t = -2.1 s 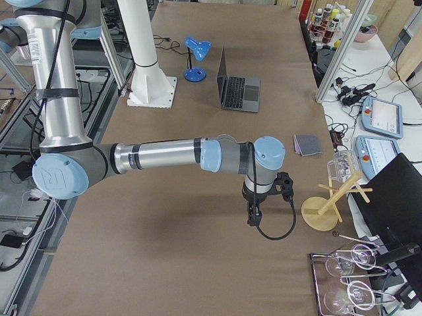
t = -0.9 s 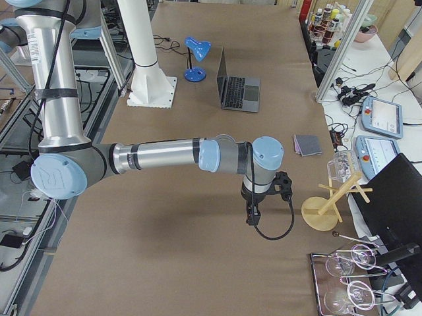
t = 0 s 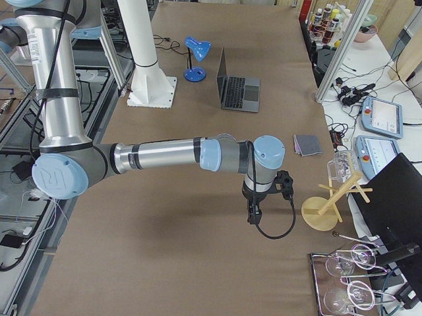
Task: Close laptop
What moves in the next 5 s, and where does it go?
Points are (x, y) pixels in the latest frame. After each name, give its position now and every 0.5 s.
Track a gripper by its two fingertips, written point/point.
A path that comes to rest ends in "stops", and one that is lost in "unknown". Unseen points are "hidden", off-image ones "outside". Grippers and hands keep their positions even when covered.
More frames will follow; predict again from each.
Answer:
left gripper: (253, 224)/(253, 222) (257, 216)/(257, 213) (262, 208)/(262, 205) (258, 185)/(258, 183) (241, 144)/(242, 142) (224, 108)/(225, 106) (206, 97)/(206, 95) (205, 93)/(206, 91) (205, 88)/(206, 86) (206, 83)/(207, 81) (216, 82)/(216, 80)
right gripper: outside outside outside outside outside (239, 35)/(239, 33) (228, 47)/(228, 45) (224, 51)/(224, 49) (220, 55)/(220, 53) (217, 59)/(217, 57) (221, 59)/(221, 57)

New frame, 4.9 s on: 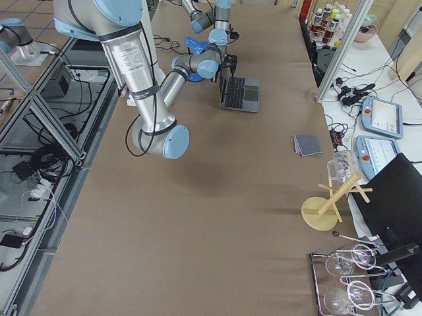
left gripper: (214, 82)/(214, 80) (222, 83)/(222, 81) (231, 85)/(231, 83) (240, 88)/(241, 86) (245, 94)/(246, 92) (248, 100)/(249, 98) (252, 96)/(253, 94) (256, 92)/(257, 90) (258, 101)/(258, 99) (253, 142)/(253, 140) (248, 183)/(248, 181)
right gripper: (220, 60)/(220, 58) (226, 60)/(226, 58) (232, 63)/(232, 61) (239, 66)/(239, 64) (243, 70)/(243, 68) (246, 71)/(246, 69) (249, 63)/(249, 61) (253, 56)/(253, 54) (255, 50)/(255, 48) outside outside

